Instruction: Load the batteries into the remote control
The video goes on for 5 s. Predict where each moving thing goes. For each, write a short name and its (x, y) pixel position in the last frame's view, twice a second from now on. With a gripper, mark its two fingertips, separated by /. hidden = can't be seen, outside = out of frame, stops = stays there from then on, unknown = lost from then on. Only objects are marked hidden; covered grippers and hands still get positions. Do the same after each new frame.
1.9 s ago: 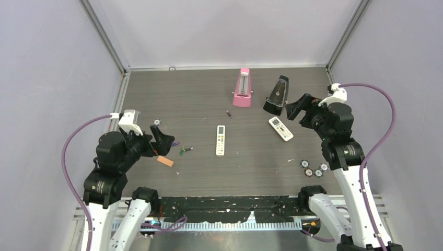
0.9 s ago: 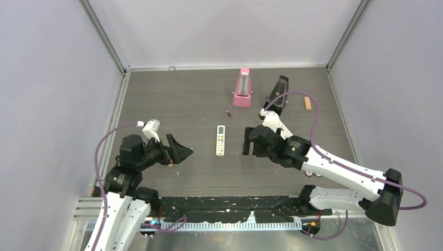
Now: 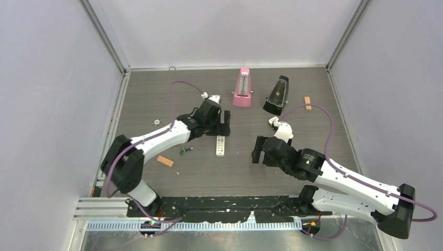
slim white remote control: (220, 140) (220, 140) (220, 141) (224, 132) (220, 128) (215, 132) (216, 132) (212, 132) (208, 132) (206, 132) (203, 134)
robot's left gripper: (211, 130)/(229, 131) (215, 135)/(230, 136) (220, 137)/(225, 137) (224, 125)/(230, 126) (219, 123)/(224, 126) (214, 129)/(216, 132) (215, 128)/(216, 132) (205, 123)/(213, 131) (197, 120)/(209, 125) (204, 126)/(207, 127) (202, 130)/(205, 130)
robot's right gripper: (253, 154)/(272, 155) (255, 155)/(273, 157) (253, 157)/(272, 158) (242, 153)/(259, 151) (219, 151)/(229, 144) (203, 151)/(209, 138) (203, 150)/(204, 143) (202, 146)/(207, 139) (204, 148)/(211, 141) (205, 146)/(212, 138) (204, 154)/(220, 140)

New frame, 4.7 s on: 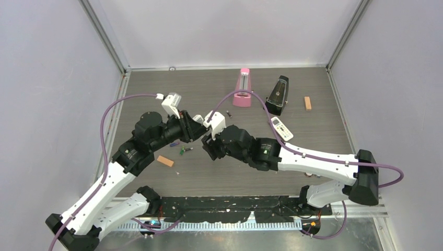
slim white remote control: (206, 132) (202, 135) (199, 136) (198, 135) (197, 135) (197, 137) (195, 135) (195, 134) (191, 140) (188, 148) (189, 152)
white battery cover: hidden (210, 144) (209, 144) (209, 144) (208, 144) (209, 146) (211, 142) (215, 142) (223, 143) (231, 150) (230, 160)
robot's left gripper: (204, 127)/(207, 127) (200, 129)/(203, 129) (196, 127)/(197, 127) (196, 127)/(196, 126) (194, 126)/(194, 126) (191, 128)/(191, 127) (187, 125)/(187, 123) (187, 126)/(188, 124) (185, 132)/(188, 131) (183, 142)/(186, 141) (186, 145)/(189, 145)
robot's right gripper: (203, 147)/(212, 138) (205, 152)/(220, 142) (209, 144)/(218, 145) (205, 139)/(210, 140) (204, 138)/(206, 139) (205, 141)/(206, 141) (208, 139)/(211, 142) (210, 141)/(214, 144) (217, 144)/(218, 144) (232, 146)/(234, 147) (231, 157)/(238, 159)

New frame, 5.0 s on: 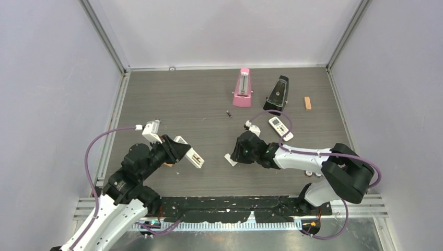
slim white remote control: (189, 152) (191, 155) (198, 161) (199, 165) (198, 162) (183, 155) (163, 147) (149, 145) (144, 148) stops
robot's left gripper: (186, 145)/(189, 145) (189, 148)/(192, 149) (201, 153)/(203, 156) (202, 157)/(203, 161) (202, 154)/(203, 163) (202, 152)/(202, 155) (167, 134)/(171, 134) (145, 138)/(149, 137) (138, 142)/(142, 141) (140, 143)/(144, 142) (143, 144)/(147, 143)
robot's right gripper: (231, 157)/(237, 158) (224, 156)/(235, 155) (206, 175)/(210, 159) (202, 179)/(204, 170) (199, 175)/(200, 172) (194, 173)/(195, 169) (193, 160)/(201, 152) (179, 150)/(188, 143) (188, 144)/(192, 141) (191, 143)/(194, 140) (192, 150)/(195, 145)

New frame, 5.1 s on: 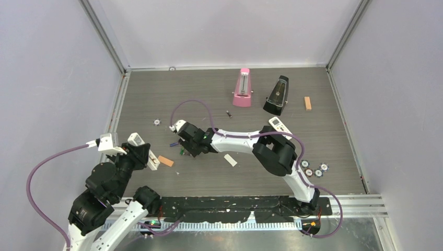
slim white remote control: (144, 151) (142, 151) (139, 152) (139, 152) (148, 152) (150, 153) stops
small black battery: hidden hidden hidden hidden hidden hidden hidden (247, 150) hidden (238, 150) hidden
robot's left gripper: (143, 144)/(147, 143) (142, 144)/(146, 143) (138, 144)/(143, 143) (138, 144)/(143, 143) (148, 144)/(153, 143) (152, 146)/(156, 145) stops
robot's right gripper: (192, 151)/(196, 146) (188, 154)/(195, 146) (186, 157)/(191, 150) (192, 152)/(192, 151) (230, 140)/(231, 140) (245, 151)/(250, 152) (244, 145)/(255, 147) (257, 145)/(265, 143) (250, 153)/(253, 152) (240, 151)/(243, 151) (237, 149)/(245, 144)

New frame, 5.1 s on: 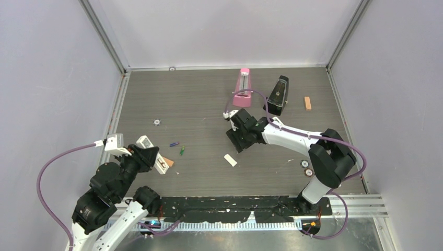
slim white remote control: (152, 155) (153, 155) (154, 154) (160, 154) (177, 155) stops
small black battery: hidden hidden hidden (233, 150) (219, 153) (199, 155) hidden hidden hidden (186, 164) (187, 166)
robot's left gripper: (152, 147)/(156, 147) (153, 147)/(157, 146) (153, 147)/(158, 146) (157, 147)/(161, 147) (180, 148)/(183, 149) (182, 143)/(183, 144) stops
robot's right gripper: (237, 149)/(246, 143) (240, 151)/(244, 142) (240, 149)/(241, 145) (234, 146)/(234, 145) (221, 147)/(222, 146) (199, 158)/(199, 157) (185, 161)/(185, 160) (184, 165)/(185, 164) (185, 166)/(187, 162) (183, 168)/(188, 160) (187, 159)/(202, 145)

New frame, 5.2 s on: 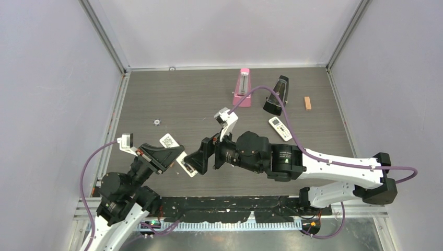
robot's right gripper: (185, 159)/(201, 147) (180, 162)/(190, 155) (181, 161)/(188, 156) (182, 160)/(187, 157) (181, 161)/(186, 157) (178, 168)/(186, 161) (177, 170)/(188, 161) (182, 165)/(189, 159) (186, 161)/(191, 157) stops

